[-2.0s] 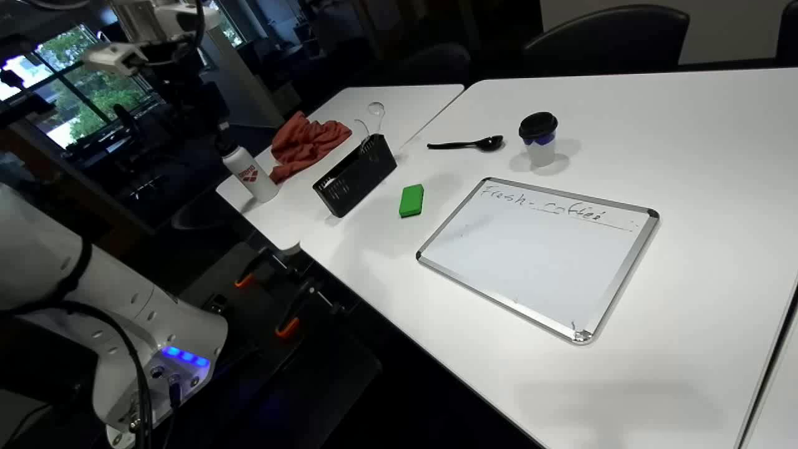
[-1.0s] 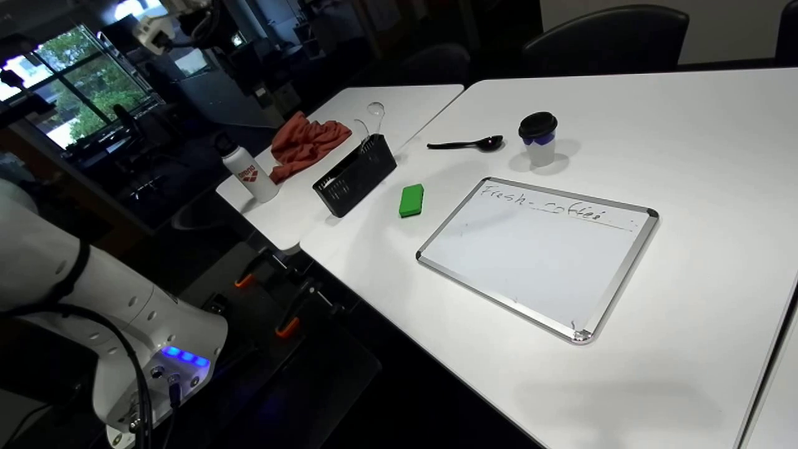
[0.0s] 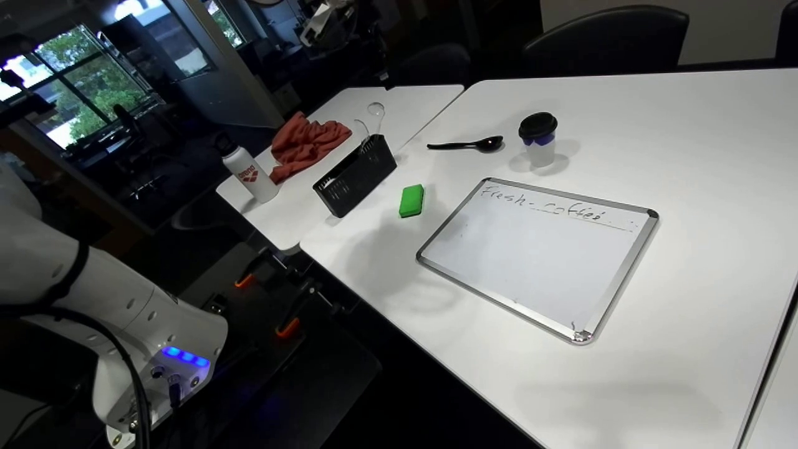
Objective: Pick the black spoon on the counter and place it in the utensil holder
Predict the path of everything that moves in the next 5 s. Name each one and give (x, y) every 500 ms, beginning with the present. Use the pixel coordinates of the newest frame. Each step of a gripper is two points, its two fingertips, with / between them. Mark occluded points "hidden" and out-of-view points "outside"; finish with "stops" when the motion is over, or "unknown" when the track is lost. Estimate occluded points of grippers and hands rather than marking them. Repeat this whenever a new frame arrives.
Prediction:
black spoon: (465, 143) (465, 143) (465, 143) (465, 143) (465, 143) (465, 143) (465, 143) (464, 145) (462, 138) (461, 115) (460, 92)
gripper: (392, 86)/(392, 70) (393, 85)/(394, 67) (418, 102)/(424, 84) (441, 121)/(447, 102) (454, 137)/(462, 117) (459, 147)/(467, 127) (459, 151)/(468, 132) (463, 155)/(468, 143) (466, 150)/(468, 146) (469, 124)/(470, 121) (471, 88)/(471, 86)

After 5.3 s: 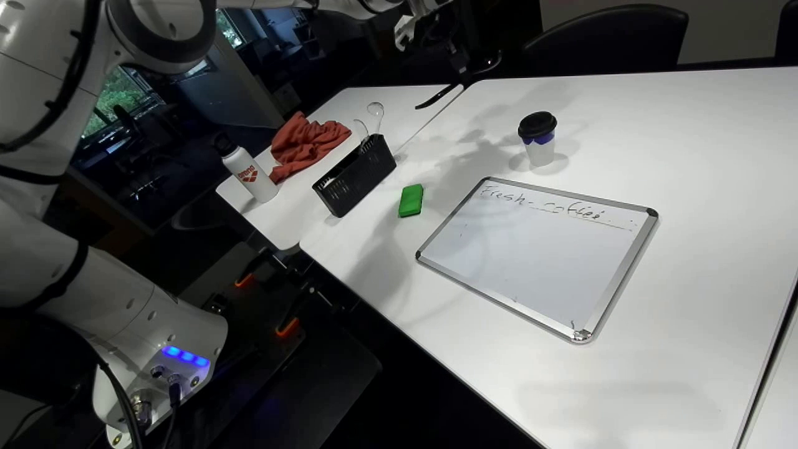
black spoon: (459, 80) (452, 77) (445, 73) (431, 68) (404, 57) (388, 84) (394, 78) (388, 74) (380, 70) (363, 66) (367, 70)
gripper: (467, 78)/(466, 76) (452, 69)/(451, 68) (449, 72)/(448, 71) (446, 59)/(443, 59) (415, 46)/(411, 47) (397, 78)/(393, 80) (401, 70)/(396, 72) (398, 65)/(392, 68) (377, 60)/(373, 64) (359, 54)/(356, 59) (359, 54)/(356, 59)

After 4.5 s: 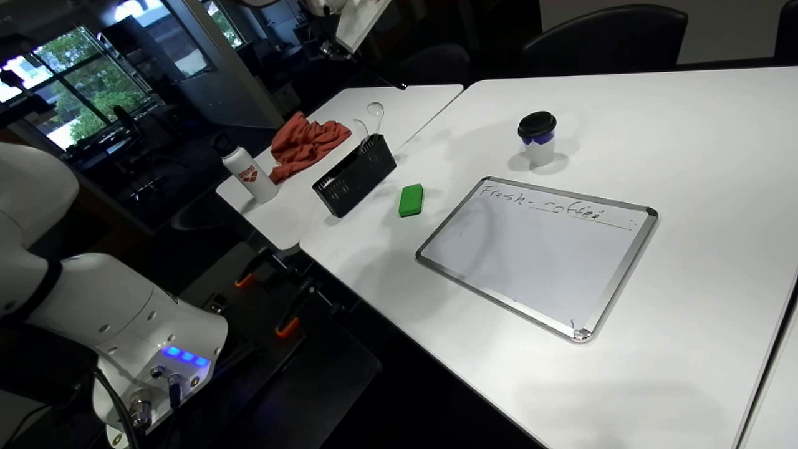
black spoon: (362, 66) (367, 71) (345, 81) (324, 92) (314, 103) (314, 115) (320, 125) (328, 135) (335, 145) (341, 152) (347, 149)
gripper: (358, 54)/(355, 59) (359, 56)/(356, 61) (333, 68)/(329, 71) (314, 73)/(311, 76) (299, 84)/(296, 87) (306, 100)/(303, 103) (314, 109)/(311, 112) (322, 118)/(319, 121) (329, 128)/(326, 130) (335, 141)/(330, 144) (345, 129)/(328, 142)

